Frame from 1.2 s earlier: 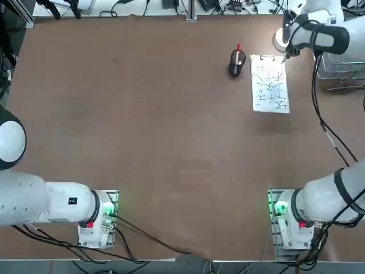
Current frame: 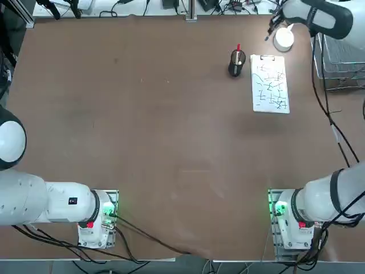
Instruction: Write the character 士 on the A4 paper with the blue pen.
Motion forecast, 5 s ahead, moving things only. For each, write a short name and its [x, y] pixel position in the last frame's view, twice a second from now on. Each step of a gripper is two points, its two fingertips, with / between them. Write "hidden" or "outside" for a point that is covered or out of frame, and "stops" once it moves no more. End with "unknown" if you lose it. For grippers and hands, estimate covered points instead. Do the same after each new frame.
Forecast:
blue pen: [270, 33] [256, 39] [246, 43] [239, 48] [237, 53] [236, 56] [236, 59] [236, 62] stops
right gripper: [268, 31]/[271, 34] [254, 37]/[257, 39] [244, 41]/[248, 42] [238, 45]/[241, 46] [235, 48]/[238, 49] [235, 51]/[238, 52] [234, 54]/[238, 55] [234, 56]/[238, 58] [233, 56]/[240, 59] [242, 35]/[245, 39] [257, 21]/[260, 24]

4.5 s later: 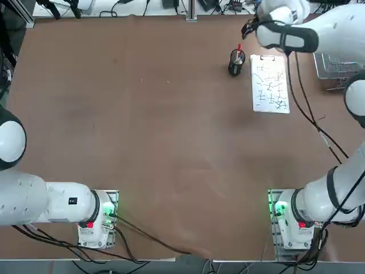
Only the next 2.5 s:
right gripper: [242, 35]/[245, 39] [257, 21]/[260, 24] [277, 16]/[288, 19] [297, 11]/[316, 14] [307, 16]/[327, 16] [311, 18]/[331, 17]

